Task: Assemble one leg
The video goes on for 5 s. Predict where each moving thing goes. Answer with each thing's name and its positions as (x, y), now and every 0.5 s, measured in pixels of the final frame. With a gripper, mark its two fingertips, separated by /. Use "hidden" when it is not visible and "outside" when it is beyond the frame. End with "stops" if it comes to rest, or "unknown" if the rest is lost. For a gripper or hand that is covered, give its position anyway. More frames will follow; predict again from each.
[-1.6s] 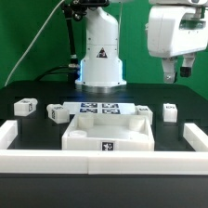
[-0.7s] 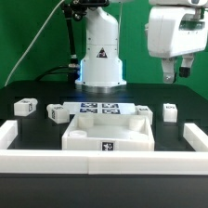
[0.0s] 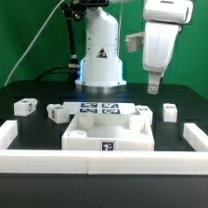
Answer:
white square tabletop: (110, 133) (110, 133) (110, 133) (110, 133) (110, 133) (109, 133) (111, 134) (117, 135) (127, 137) (148, 139) (149, 139)
gripper: (153, 93)/(156, 86) (146, 98)/(146, 91) (127, 110)/(126, 101) (123, 121)/(122, 111) (123, 130)/(122, 119) (122, 126)/(122, 123) (122, 125)/(122, 124) (125, 127)/(124, 126) (130, 128)/(130, 127) (154, 130)/(153, 129) (155, 134)/(150, 127)

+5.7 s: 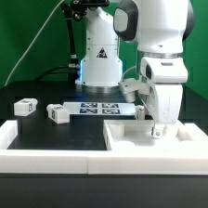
gripper: (156, 136)/(149, 124) (160, 104)/(155, 97) (156, 104)/(159, 98) (152, 105)/(171, 101) (153, 103)/(181, 101) (158, 103)/(186, 102) (156, 101)/(184, 101) (158, 101)/(186, 101) (154, 109)/(181, 110) (156, 108)/(183, 111) (158, 103)/(185, 105)

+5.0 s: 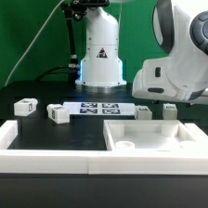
white table leg with tags: (170, 112) (170, 112) (169, 112) (169, 109) (169, 99) (168, 94) (172, 91) (176, 87) (182, 81) (180, 87) (178, 94)
gripper: (158, 103)/(185, 105) (159, 110)/(186, 112) (161, 112)/(179, 114) (164, 112)/(176, 113) (163, 92)/(176, 93) (166, 93)/(179, 94) (168, 79)/(182, 79) (170, 82)/(184, 81) (176, 61)/(191, 59) (173, 74)/(187, 74) (170, 79)/(184, 79)

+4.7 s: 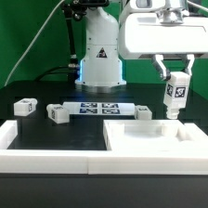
white table leg with tags: (177, 94) (178, 94) (195, 104) (194, 109) (194, 115) (195, 120) (194, 124) (194, 126) stops
gripper: (169, 79)/(183, 78) (170, 79)/(184, 79) (185, 87)/(200, 87) (190, 103)/(205, 103) (189, 101)/(204, 100) (186, 101)/(201, 101) (185, 109)/(200, 108) (185, 109)/(200, 108) (177, 111)/(206, 110) (177, 103)/outside (177, 104)/outside

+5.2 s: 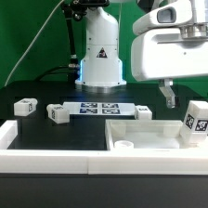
gripper: (177, 107)/outside (177, 107)/outside (177, 114)/outside (182, 115)/outside (189, 113)/(205, 110) (186, 112)/(205, 111) (187, 111)/(205, 113) (190, 111)/(204, 114) (180, 112)/outside (178, 116)/outside (180, 119)/outside

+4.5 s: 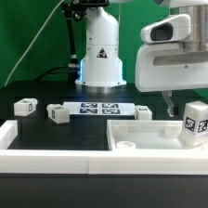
gripper: (178, 116)/outside (180, 119)/outside (189, 117)/(204, 114) (185, 116)/(203, 116) (186, 114)/(203, 117) (188, 114)/(201, 118) (177, 112)/outside (178, 115)/outside (174, 119)/(206, 115) (183, 118)/(199, 116) (185, 117)/(203, 118)

